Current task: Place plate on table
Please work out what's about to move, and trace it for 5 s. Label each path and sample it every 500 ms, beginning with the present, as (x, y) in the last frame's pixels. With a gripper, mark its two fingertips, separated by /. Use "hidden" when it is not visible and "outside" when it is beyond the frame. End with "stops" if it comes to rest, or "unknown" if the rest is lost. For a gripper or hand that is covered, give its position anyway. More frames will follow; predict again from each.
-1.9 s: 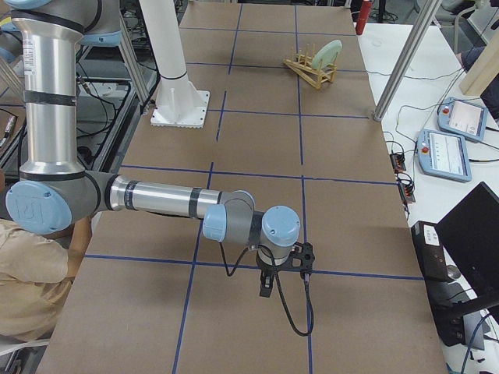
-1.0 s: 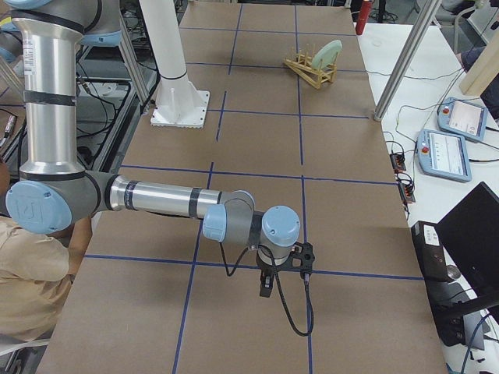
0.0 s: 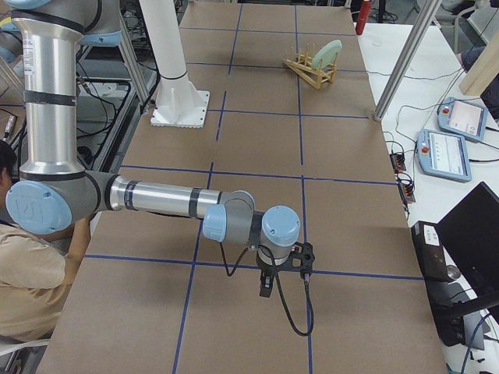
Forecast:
pale green plate: (327, 55) (327, 55) (327, 55) (327, 55) (327, 55) (327, 55) (327, 55) (328, 42) (329, 30) (309, 42) (281, 63)
right gripper: outside outside outside outside (329, 39)/(341, 33) (330, 42)/(338, 38) (331, 45)/(335, 43) (332, 31)/(335, 29) (333, 16)/(337, 14) (315, 34)/(317, 32) (290, 64)/(291, 61)

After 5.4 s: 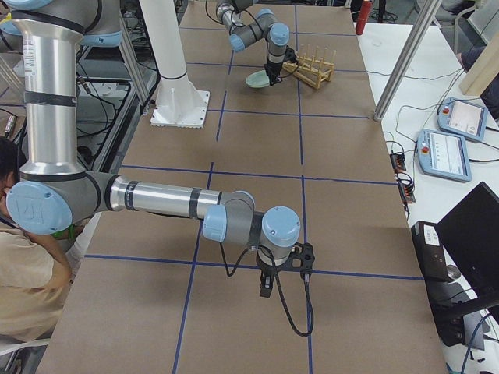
right gripper: (271, 85)/(272, 82) (278, 77)/(279, 74) (284, 70)/(285, 66) outside outside outside outside outside outside outside outside

